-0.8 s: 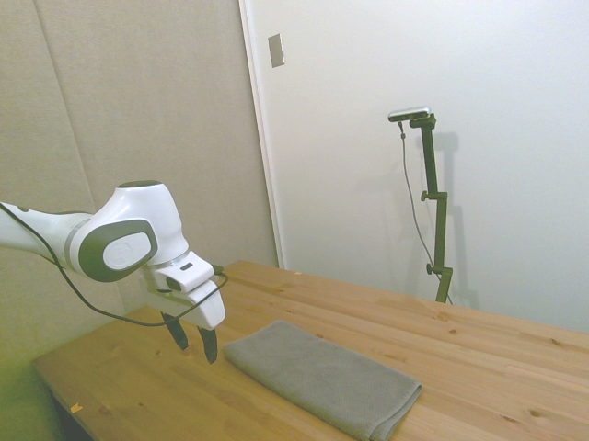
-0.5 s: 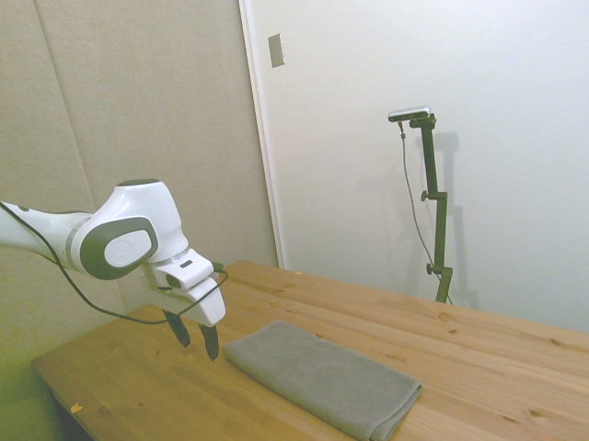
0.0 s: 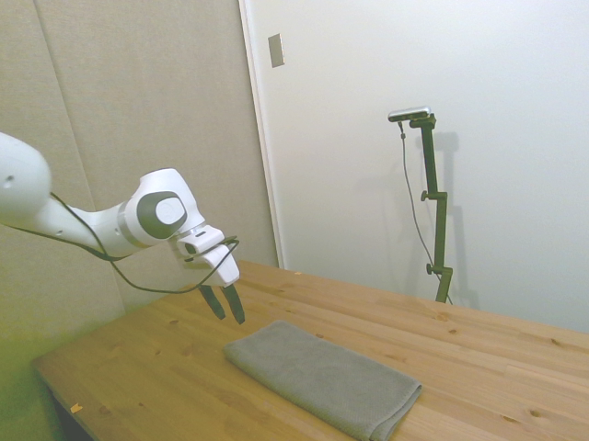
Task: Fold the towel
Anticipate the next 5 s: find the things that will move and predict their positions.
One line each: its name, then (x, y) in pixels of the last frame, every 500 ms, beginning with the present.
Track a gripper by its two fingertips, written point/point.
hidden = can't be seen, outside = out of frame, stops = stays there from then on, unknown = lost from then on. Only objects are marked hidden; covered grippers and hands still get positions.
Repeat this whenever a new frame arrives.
gray towel: (324, 378) (324, 378) (324, 378) (324, 378) (324, 378) (324, 378) (325, 376) (327, 372) (338, 371) (353, 382) (356, 384)
gripper: (242, 319)/(225, 315) (250, 318)/(237, 319) (254, 331)/(241, 332) (270, 338)/(257, 339) (271, 340)/(258, 340) (268, 342)/(261, 342) (267, 343)/(264, 343) (274, 322)/(274, 322) (312, 325)/(312, 324) (340, 356)/(339, 356) (348, 357)/(348, 356)

